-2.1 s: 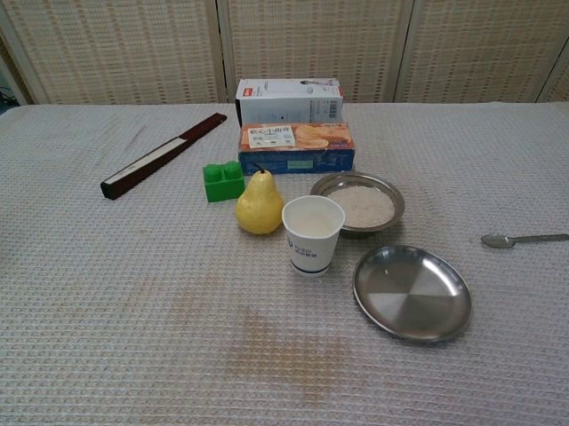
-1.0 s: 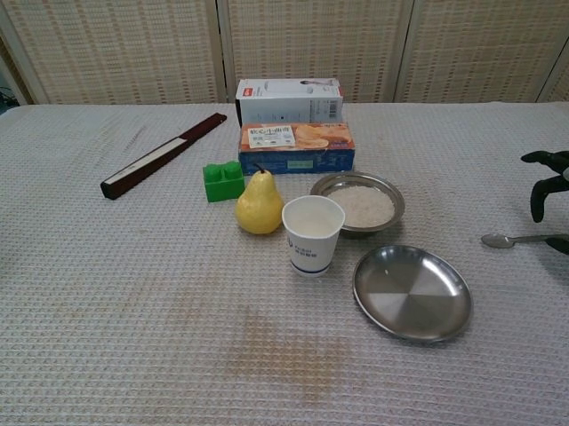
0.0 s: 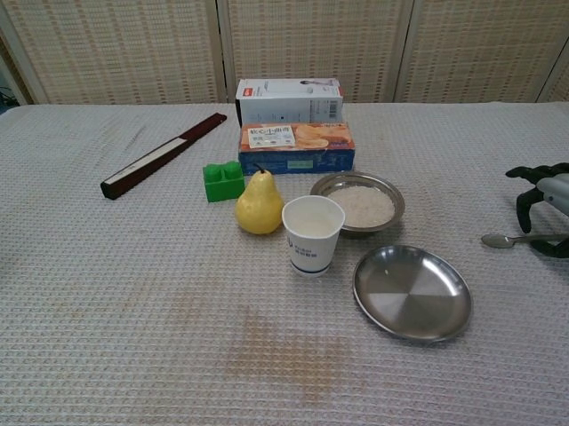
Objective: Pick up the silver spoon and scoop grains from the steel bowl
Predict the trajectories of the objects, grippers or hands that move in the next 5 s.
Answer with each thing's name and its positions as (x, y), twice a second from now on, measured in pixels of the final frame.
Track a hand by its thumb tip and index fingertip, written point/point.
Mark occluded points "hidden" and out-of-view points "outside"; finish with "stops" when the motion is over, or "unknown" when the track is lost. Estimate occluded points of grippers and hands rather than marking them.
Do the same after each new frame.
silver spoon: (524, 240) (522, 239) (523, 241) (523, 237) (518, 215) (459, 171) (402, 158) (383, 161) (372, 166) (371, 177) (378, 185)
right robot hand: (531, 243)/(527, 232) (522, 244)/(519, 234) (521, 246)/(521, 237) (521, 243)/(521, 234) (517, 220)/(517, 211) (465, 175)/(462, 166) (411, 159)/(405, 151) (389, 165)/(380, 158) (378, 172)/(368, 165) (376, 184)/(367, 175) (383, 191)/(377, 182)

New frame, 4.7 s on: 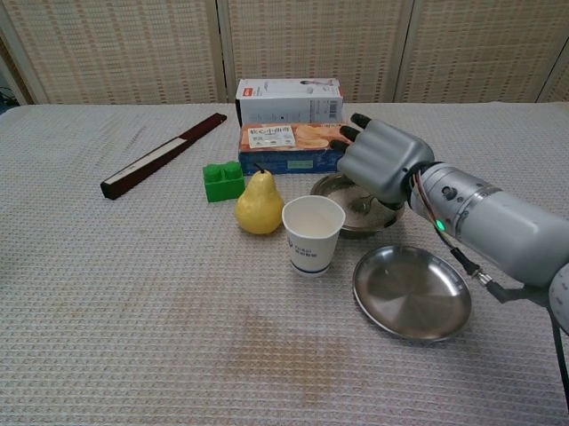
silver spoon: (376, 183) (380, 187) (386, 187) (369, 162) (346, 167) (337, 181) (339, 182) (336, 173) (324, 171) (336, 174) (374, 199)
right robot hand: (379, 191)/(371, 182) (386, 192)/(380, 183) (390, 192)/(386, 183) (375, 168)/(371, 158) (352, 172)/(349, 162) (342, 185)/(336, 176) (343, 188)/(335, 179) (339, 181)/(329, 174) (328, 179)/(317, 172) (342, 181)/(333, 173) (379, 206)/(371, 196)

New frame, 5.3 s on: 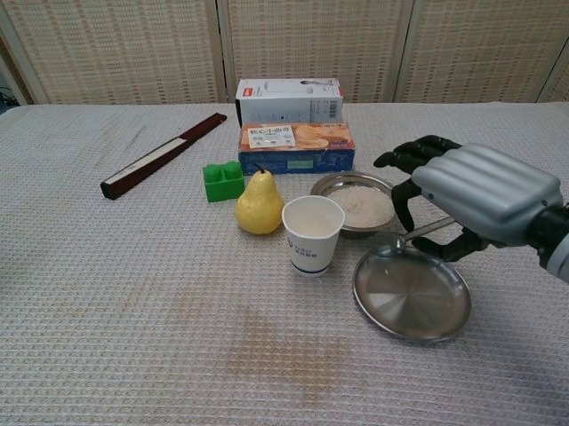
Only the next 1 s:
silver spoon: (414, 233) (411, 281) (403, 281)
right robot hand: (414, 241)/(410, 230) (413, 288)/(407, 278) (428, 266)/(408, 251)

